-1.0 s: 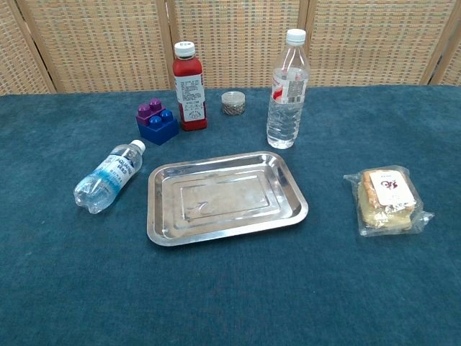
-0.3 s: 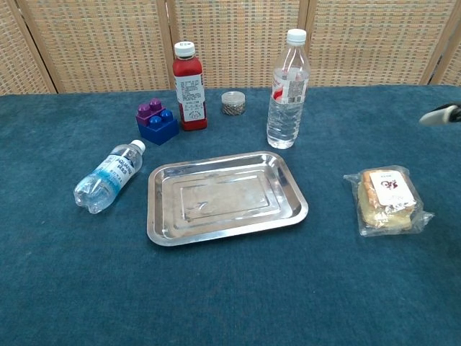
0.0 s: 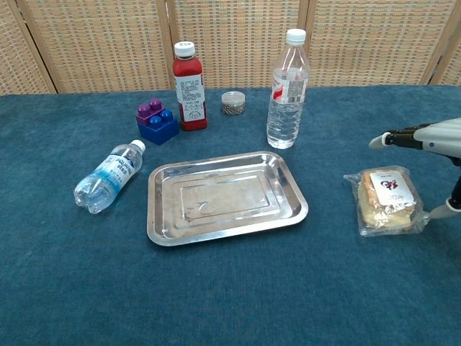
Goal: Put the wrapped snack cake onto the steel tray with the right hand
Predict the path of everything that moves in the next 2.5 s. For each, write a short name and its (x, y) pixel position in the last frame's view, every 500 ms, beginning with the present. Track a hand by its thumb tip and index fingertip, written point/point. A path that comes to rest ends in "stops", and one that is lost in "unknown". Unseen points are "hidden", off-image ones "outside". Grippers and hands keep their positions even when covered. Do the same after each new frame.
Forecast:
wrapped snack cake: (387, 200) (382, 199) (313, 156) (203, 180) (218, 193) (218, 193)
five-fingered robot hand: (428, 216)/(370, 146) (407, 211)/(370, 167) (337, 167)/(299, 120) (223, 187)/(192, 144) (237, 173)/(193, 108) (338, 139)/(278, 61)

